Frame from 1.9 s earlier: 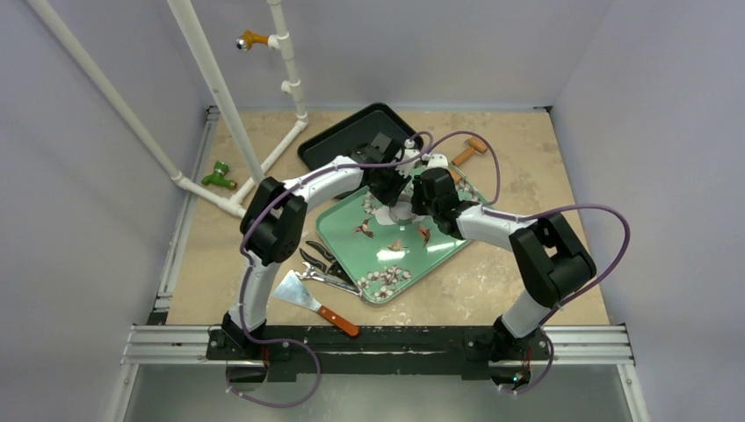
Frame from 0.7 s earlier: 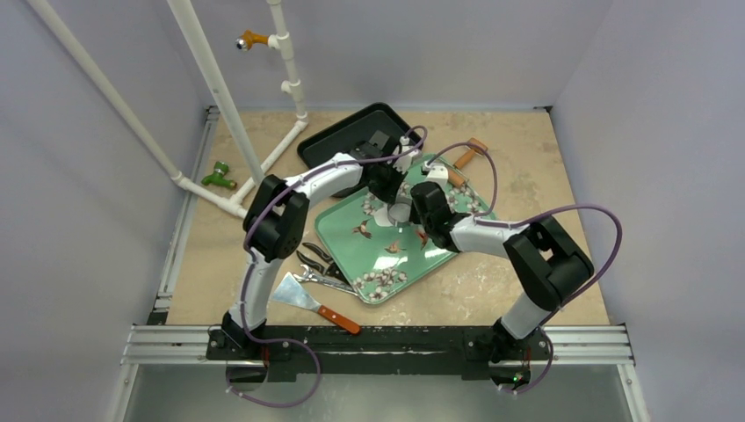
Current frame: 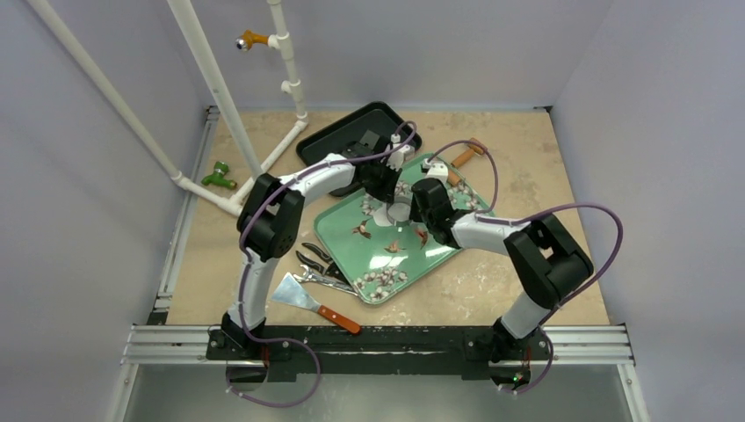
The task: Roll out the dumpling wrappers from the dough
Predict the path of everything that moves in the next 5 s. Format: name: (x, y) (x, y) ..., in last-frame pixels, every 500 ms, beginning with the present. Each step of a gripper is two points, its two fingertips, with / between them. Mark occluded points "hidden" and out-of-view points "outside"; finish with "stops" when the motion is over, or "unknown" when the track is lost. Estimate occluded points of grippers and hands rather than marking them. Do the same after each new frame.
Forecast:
green floral tray: (403, 228) (403, 230) (403, 228) (404, 232) (405, 238) (404, 236) (405, 237) (405, 239) (404, 240) (407, 241) (411, 242)
metal ring cutter: (399, 212) (399, 214) (398, 214) (399, 217) (400, 221) (400, 219) (401, 221) (401, 222) (400, 224) (404, 224) (407, 225)
wooden dough roller: (463, 160) (465, 163) (464, 163) (466, 165) (468, 169) (467, 167) (470, 171) (472, 175) (474, 178) (479, 181) (485, 184)
robot's left gripper: (393, 204)/(394, 204) (392, 207)/(393, 207) (393, 208)/(394, 208) (393, 210)/(394, 211) (395, 214)/(395, 215) (394, 214)/(394, 215) (397, 215)/(398, 215) (395, 213)/(395, 214) (395, 219)/(396, 219) (393, 214)/(394, 215) (404, 217)/(404, 218)
robot's right gripper: (412, 206)/(413, 206) (412, 205)/(413, 205) (412, 209)/(413, 209) (412, 210)/(413, 210) (415, 215)/(417, 215) (412, 214)/(414, 214) (415, 218)/(416, 218) (415, 213)/(416, 213) (415, 220)/(416, 220) (413, 214)/(414, 214) (424, 220)/(425, 220)

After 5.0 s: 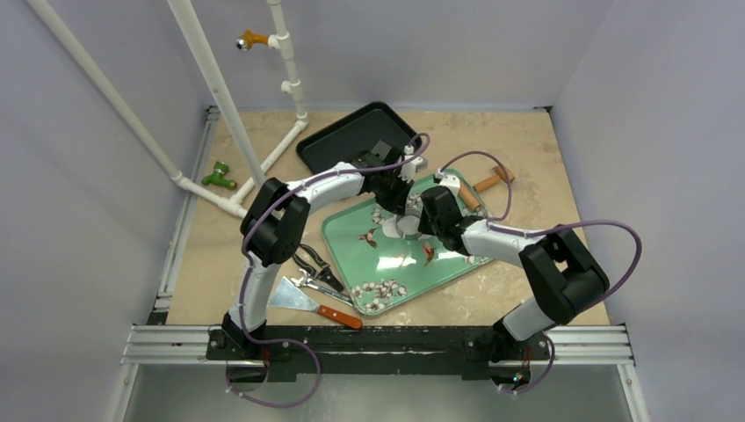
robot's left gripper: (403, 217)/(404, 218) (402, 216)/(403, 216) (396, 215)/(402, 220) (362, 218)/(372, 223) (351, 218)/(361, 225) (370, 210)/(379, 217) (390, 200)/(395, 205) (392, 208)/(395, 210) (394, 208)/(395, 209) (396, 208)/(397, 208) (399, 211)/(400, 212)
robot's right gripper: (424, 220)/(425, 220) (423, 213)/(424, 213) (423, 212)/(424, 212) (424, 213)/(425, 213) (416, 211)/(417, 211) (415, 215)/(420, 215) (415, 199)/(422, 199) (412, 200)/(420, 199) (408, 208)/(419, 207) (416, 212)/(417, 212) (417, 220)/(418, 220)

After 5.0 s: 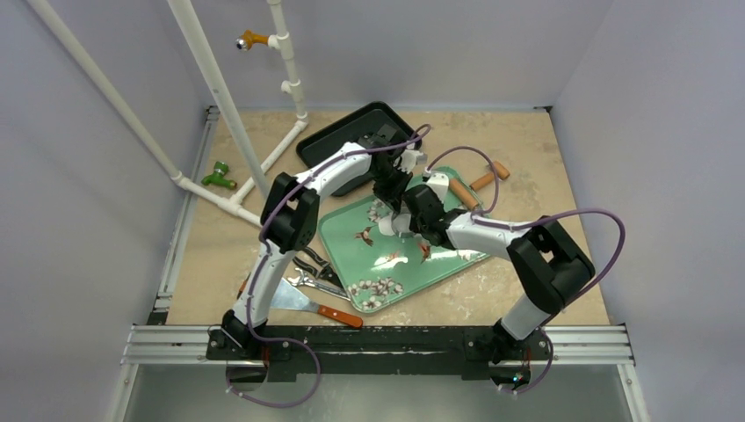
robot's left gripper: (399, 212)/(400, 213) (398, 216)/(399, 216) (394, 212)/(395, 213) (391, 211)/(392, 211) (396, 208)/(397, 209) (396, 209)/(397, 209) (392, 210)/(397, 215) (382, 205)/(390, 222) (316, 308)/(307, 332) (332, 294)/(323, 318) (337, 302)/(331, 315)
robot's right gripper: (416, 221)/(418, 221) (415, 224)/(417, 224) (414, 214)/(416, 214) (413, 211)/(414, 211) (416, 213)/(417, 213) (415, 212)/(419, 212) (410, 202)/(427, 202) (402, 210)/(429, 203) (404, 216)/(435, 207) (404, 222)/(435, 215) (404, 224)/(435, 217)

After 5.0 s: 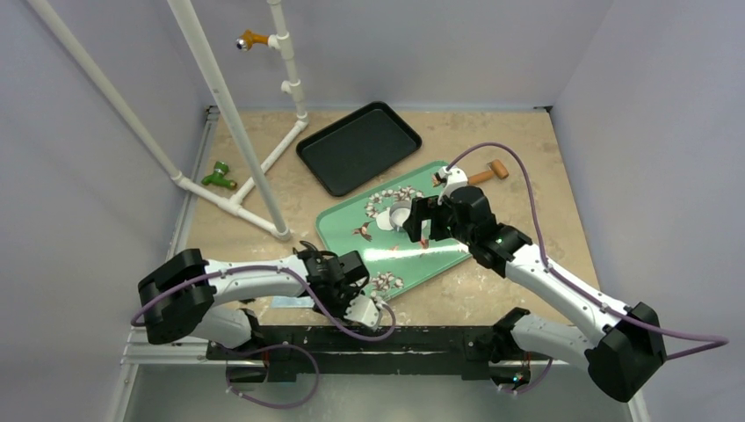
metal spatula with wooden handle: (319, 304) (317, 287) (342, 266) (364, 247) (371, 239) (387, 229) (421, 213) (456, 197) (452, 202) (448, 205) (446, 205)
robot's left gripper: (336, 303)/(332, 313) (333, 297)/(331, 303) (354, 259)/(354, 265) (363, 246)/(364, 253) (364, 244)/(365, 251) (369, 216)/(374, 250) (377, 191)/(388, 218) (389, 188)/(402, 207) (400, 198)/(410, 209) (398, 194)/(406, 206) (394, 199)/(401, 211)
robot's right gripper: (404, 224)/(435, 217) (389, 238)/(417, 230) (370, 248)/(387, 239) (365, 251)/(374, 246) (370, 246)/(373, 245) (394, 210)/(398, 210) (462, 168)/(467, 169) (467, 189)/(471, 191) (463, 198)/(467, 199) (459, 198)/(463, 199) (455, 198)/(459, 199)

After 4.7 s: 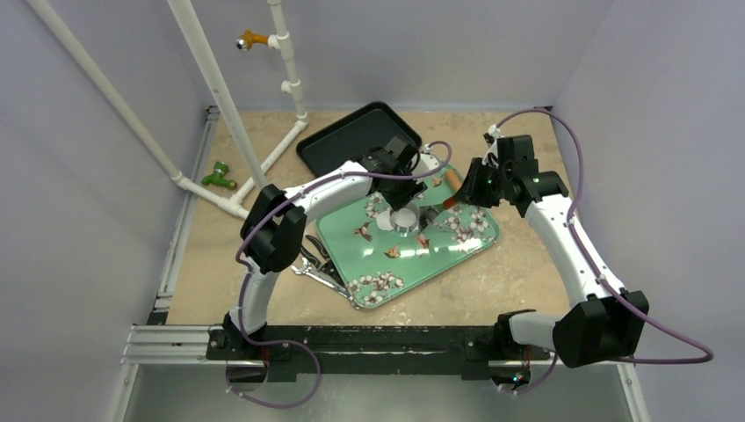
metal spatula with wooden handle: (447, 205) (445, 204) (449, 201) (462, 193) (454, 212) (443, 221) (445, 217) (447, 209) (448, 202) stops
robot's right gripper: (456, 198)/(460, 199) (455, 197)/(460, 198) (460, 195)/(465, 196) (467, 180)/(472, 181) (462, 209)/(466, 210) (454, 210)/(458, 211) (460, 206)/(464, 207) (461, 190)/(465, 191) (461, 175)/(465, 177) (465, 181)/(468, 183) (468, 174)/(472, 176)

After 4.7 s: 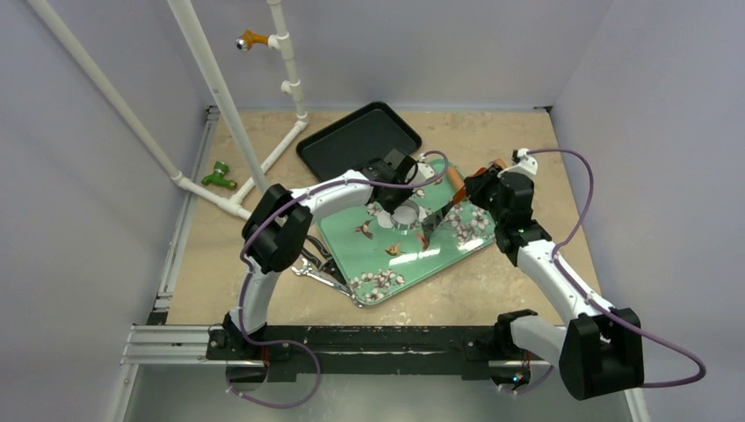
metal spatula with wooden handle: (451, 203) (452, 194) (453, 186) (460, 187) (458, 188) (455, 188) (451, 186) (448, 180) (446, 179) (441, 174) (443, 174)
robot's left gripper: (394, 205)/(395, 207) (394, 205)/(395, 207) (391, 206)/(396, 214) (393, 202)/(400, 217) (436, 158)/(443, 182) (462, 157)/(467, 185) (467, 169)/(470, 188) (466, 175)/(467, 181) (464, 176)/(465, 182) (456, 174)/(456, 181) (455, 175)/(455, 182)
robot's right gripper: (468, 179)/(472, 181) (467, 170)/(471, 172) (465, 158)/(468, 160) (472, 157)/(476, 159) (473, 152)/(477, 154) (471, 154)/(474, 155) (468, 154)/(471, 155) (468, 155)/(471, 156) (457, 155)/(472, 163) (451, 162)/(465, 166) (456, 166)/(459, 167)

